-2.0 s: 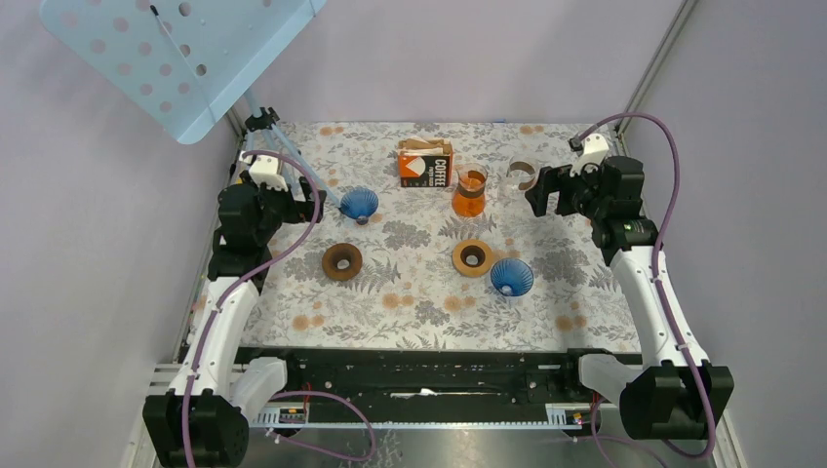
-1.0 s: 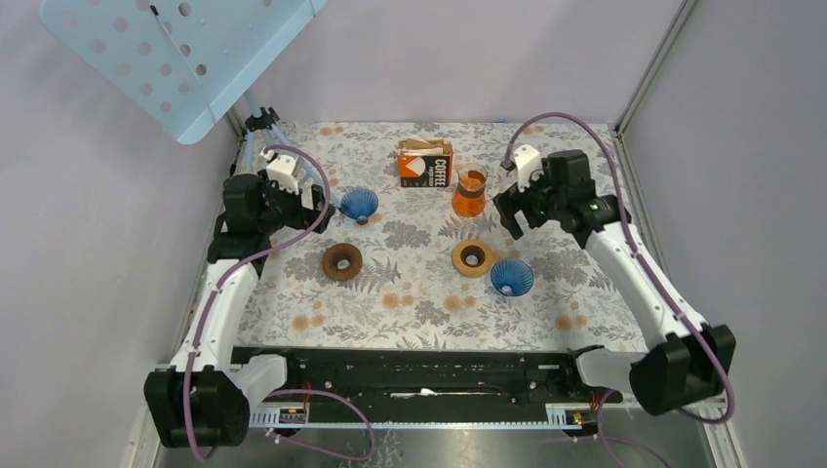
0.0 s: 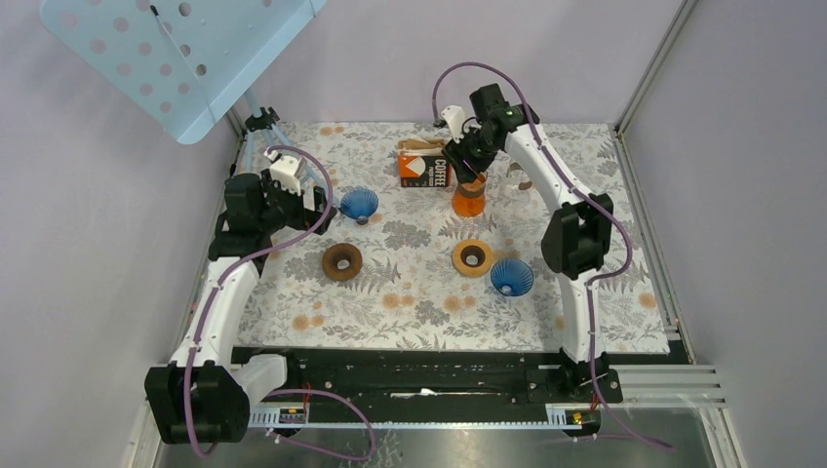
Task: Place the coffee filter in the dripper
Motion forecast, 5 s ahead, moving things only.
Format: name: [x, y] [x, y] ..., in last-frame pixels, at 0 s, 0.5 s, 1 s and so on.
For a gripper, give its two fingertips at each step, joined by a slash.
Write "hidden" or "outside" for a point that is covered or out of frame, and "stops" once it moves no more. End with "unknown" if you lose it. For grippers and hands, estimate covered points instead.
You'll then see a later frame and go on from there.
orange glass carafe: [469, 194] [468, 196] [457, 223] [436, 244] stops
dark wooden ring: [341, 261] [341, 261] [341, 261] [341, 261] [341, 261] [341, 261] [341, 261] [344, 258] [374, 225] [429, 206] [430, 215]
robot's left gripper: [302, 197]/[336, 209] [302, 197]/[336, 210] [302, 198]/[335, 209] [299, 199]/[333, 209] [294, 199]/[329, 209] [317, 230]/[345, 245] [318, 248]/[340, 259] [328, 257]/[339, 262] [341, 239]/[350, 243] [419, 195]/[427, 202] [422, 213]/[430, 220]
robot's right gripper: [460, 182]/[471, 168] [461, 195]/[463, 192] [454, 220]/[455, 219] [429, 249]/[429, 248] [427, 248]/[438, 220] [470, 244]/[486, 217] [483, 253]/[501, 228] [487, 251]/[506, 228] [494, 246]/[516, 224] [507, 239]/[531, 220] [510, 238]/[534, 220]

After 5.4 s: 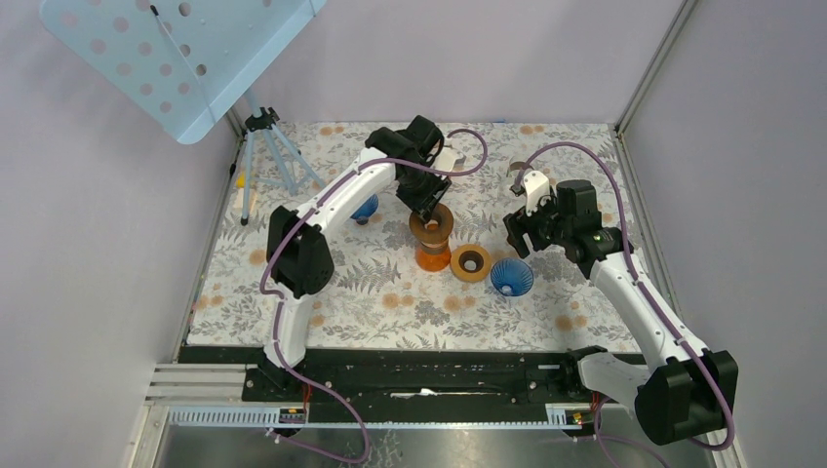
blue ribbed dripper: [512, 277] [512, 277] [512, 277] [512, 277] [512, 277] [512, 280] [508, 255] [480, 210] [449, 207] [438, 209] [436, 213]
robot's left gripper: [420, 213]/[428, 220] [420, 215]/[430, 223] [414, 211]/[435, 227] [407, 176]/[435, 200] [401, 168]/[431, 192] [397, 170]/[427, 195] [377, 159]/[408, 179] [361, 154]/[395, 167] [358, 164]/[391, 178] [357, 166]/[391, 180] [375, 185]/[402, 194]
robot's right gripper: [509, 239]/[533, 221] [509, 240]/[532, 222] [509, 244]/[532, 226] [517, 275]/[535, 258] [517, 278]/[528, 269] [520, 274]/[523, 272] [519, 249]/[519, 249] [485, 197]/[485, 197] [451, 197]/[451, 197] [449, 203]/[449, 203] [447, 208]/[447, 208]

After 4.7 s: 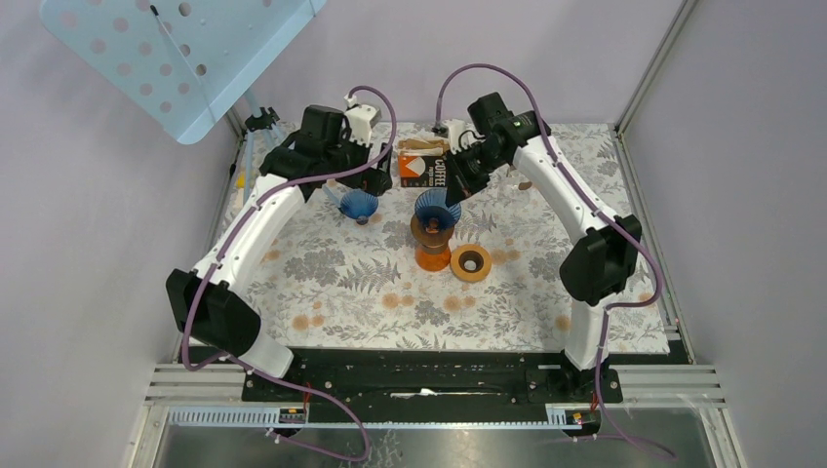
robot's left gripper: [358, 170]/[391, 184] [384, 193]/[407, 199] [408, 198]/[422, 201] [415, 207]/[423, 208] [418, 213]/[422, 214] stops

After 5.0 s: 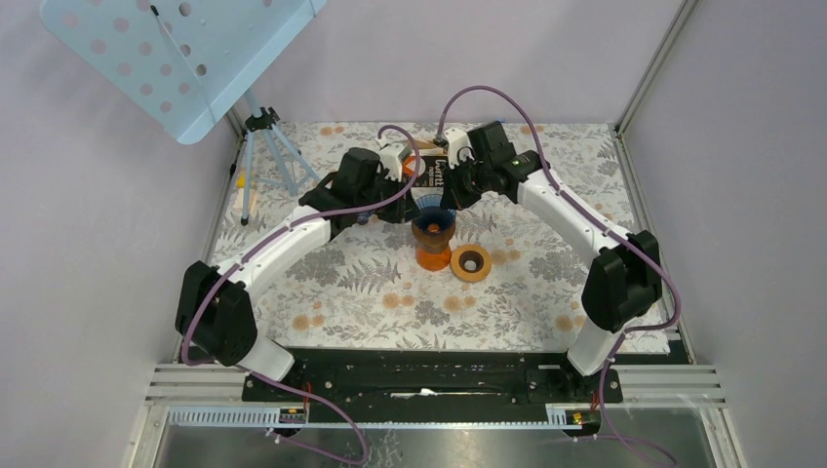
robot's left gripper: [418, 215]/[421, 216] [417, 215]/[421, 216] [416, 216]/[426, 220] [405, 202]/[423, 209] [355, 164]/[387, 173] [348, 166]/[381, 177] [373, 147]/[400, 159] [395, 138]/[415, 149] [404, 136]/[414, 142] [410, 140]/[412, 141] [411, 140]/[411, 141]
robot's right gripper: [442, 206]/[442, 206] [442, 209]/[444, 207] [442, 220]/[447, 215] [437, 213]/[452, 200] [476, 181]/[501, 166] [495, 185]/[520, 175] [491, 199]/[514, 187] [499, 222]/[522, 207] stops

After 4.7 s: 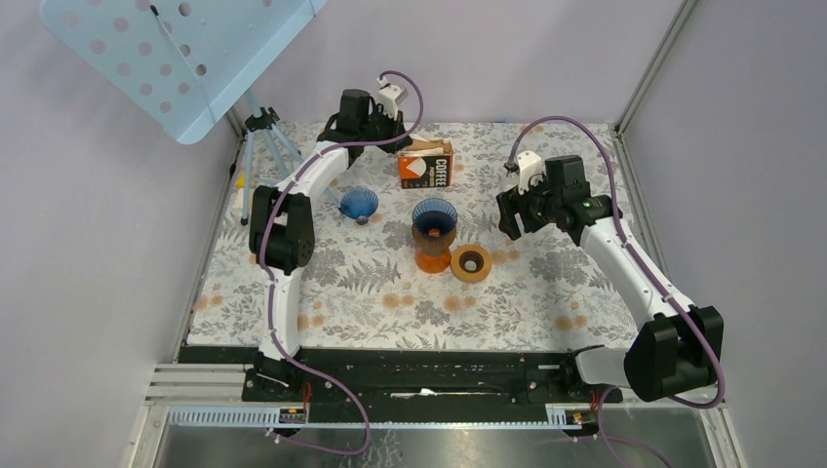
brown paper coffee filter: [424, 149] [425, 144] [425, 143] [425, 143] [425, 145] [424, 149] [424, 153] [424, 153] [424, 153] [418, 155] [409, 157]
robot's left gripper: [411, 140]/[411, 141] [410, 138]/[411, 138] [406, 127]/[414, 132] [402, 114]/[419, 127] [416, 130]/[421, 133] [418, 147]/[419, 148] [408, 135]/[423, 148] [398, 129]/[416, 149] [406, 150]/[418, 167] [405, 169]/[411, 174] [401, 170]/[408, 173]

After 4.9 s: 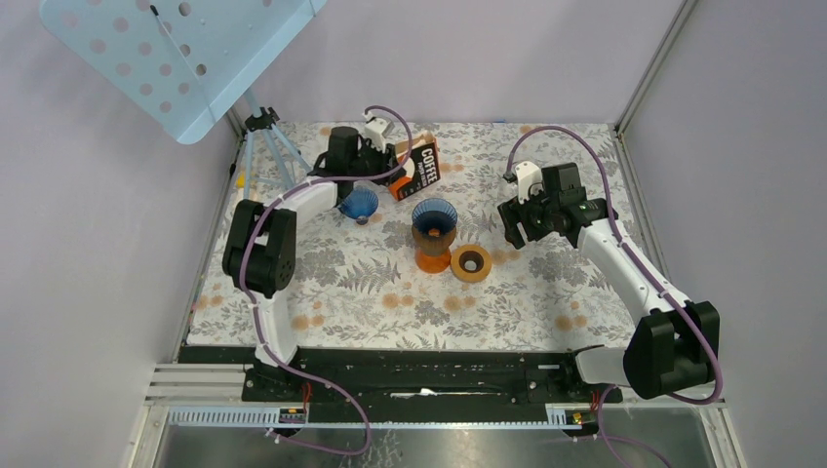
coffee filter box: [413, 168] [410, 185] stops
brown paper coffee filter: [410, 154] [406, 171] stops
robot's left gripper: [398, 168]/[406, 172] [393, 185]/[405, 188] [382, 171]/[408, 180] [397, 150]/[407, 155] [397, 164]/[405, 168] [397, 157]/[406, 163] [396, 167]/[404, 171] [395, 162]/[406, 169] [388, 161]/[399, 168] [388, 170]/[396, 175] [391, 173]/[395, 176]

